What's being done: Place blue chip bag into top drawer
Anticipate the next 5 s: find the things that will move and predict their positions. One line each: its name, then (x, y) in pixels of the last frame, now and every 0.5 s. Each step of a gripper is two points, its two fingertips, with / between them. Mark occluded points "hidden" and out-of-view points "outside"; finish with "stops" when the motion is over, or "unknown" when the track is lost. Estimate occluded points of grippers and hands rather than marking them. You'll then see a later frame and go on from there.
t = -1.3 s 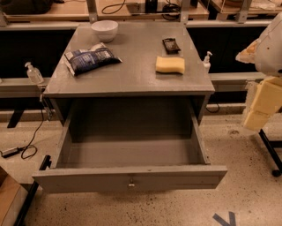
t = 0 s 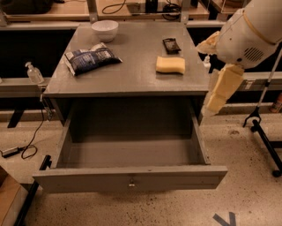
robot gripper with yellow fingers: (207, 113)/(197, 48) (180, 103)/(178, 42) (149, 86)/(158, 32) (123, 72)/(142, 24) (114, 70)/(135, 26) (103, 68)/(126, 29) (90, 65)/(111, 32) (81, 63)/(101, 35) (79, 63)/(100, 35) (76, 66)/(95, 43) (76, 67)/(89, 47)

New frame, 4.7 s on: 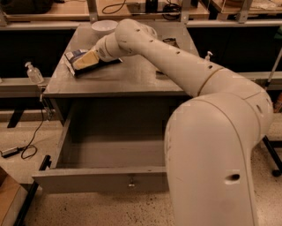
blue chip bag: (90, 60) (85, 57) (81, 55) (84, 56) (87, 57) (94, 64) (108, 81) (122, 104) (135, 128) (138, 141) (141, 153)
robot gripper with yellow fingers: (74, 67)/(93, 46) (77, 66)/(89, 48) (82, 62)/(87, 52) (89, 60)/(93, 50) (95, 58)/(98, 49) (105, 61)/(108, 54) (123, 77)/(125, 70) (136, 102)/(139, 94) (150, 127)/(152, 119) (146, 133)/(150, 126) (141, 139)/(147, 134)

